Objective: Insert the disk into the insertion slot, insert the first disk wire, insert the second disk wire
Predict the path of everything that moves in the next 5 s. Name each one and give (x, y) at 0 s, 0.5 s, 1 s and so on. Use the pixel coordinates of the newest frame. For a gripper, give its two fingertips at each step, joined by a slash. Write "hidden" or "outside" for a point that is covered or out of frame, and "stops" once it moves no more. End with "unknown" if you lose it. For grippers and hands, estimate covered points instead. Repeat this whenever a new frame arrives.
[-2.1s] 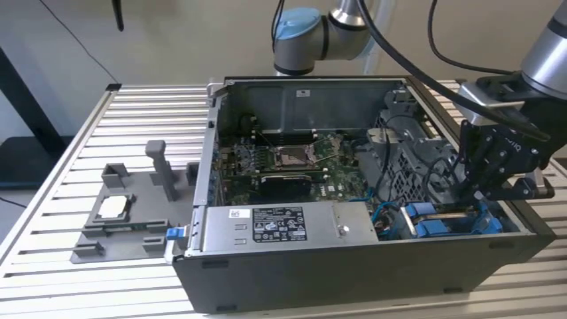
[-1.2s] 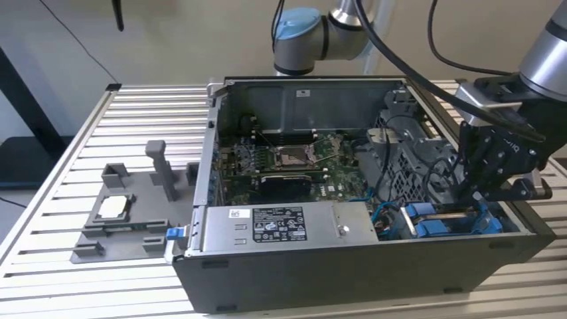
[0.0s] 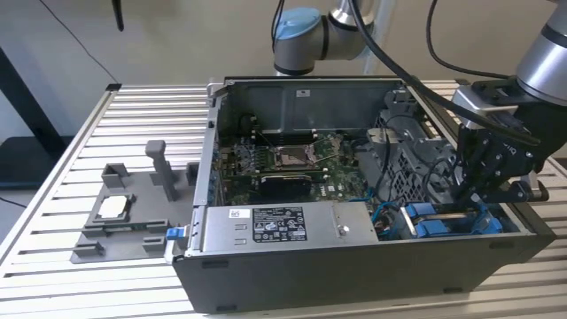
gripper: (461, 197)/(464, 202) (460, 194)/(466, 204) (463, 189)/(470, 199) (466, 185)/(473, 195) (470, 180)/(477, 190) (473, 175)/(480, 185) (472, 172)/(480, 182) (473, 170)/(480, 179) (473, 166)/(480, 176) (474, 162)/(481, 172) (475, 160)/(482, 169)

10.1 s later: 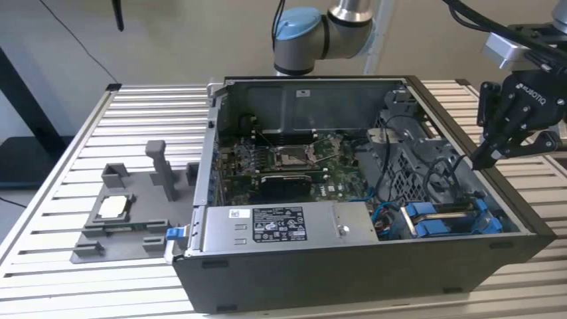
black disk cable: (447, 173) (447, 173) (446, 171) (444, 169) (440, 169) (435, 168) (430, 167) (429, 170) (429, 173) (432, 176) (433, 178)
gripper: (480, 159)/(482, 162) (479, 159)/(482, 162) (478, 155)/(481, 158) (472, 154)/(475, 158) (465, 154)/(467, 158) (455, 154)/(458, 158) (448, 155)/(451, 159) (447, 159)/(449, 163) (449, 165)/(451, 169) (452, 173)/(455, 177) (453, 175)/(455, 179)

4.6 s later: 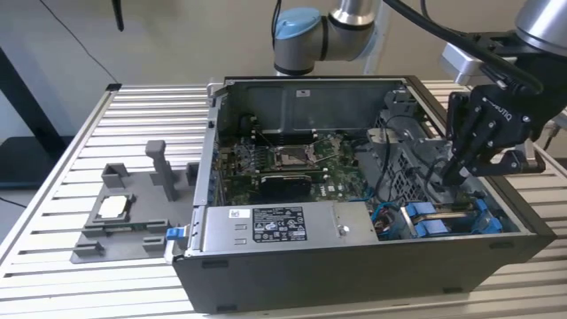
gripper: (453, 174)/(455, 178) (453, 175)/(455, 179) (455, 176)/(458, 180) (456, 179)/(458, 183) (456, 182)/(459, 186) (456, 185)/(458, 189) (455, 187)/(458, 191) (455, 188)/(457, 192) stops

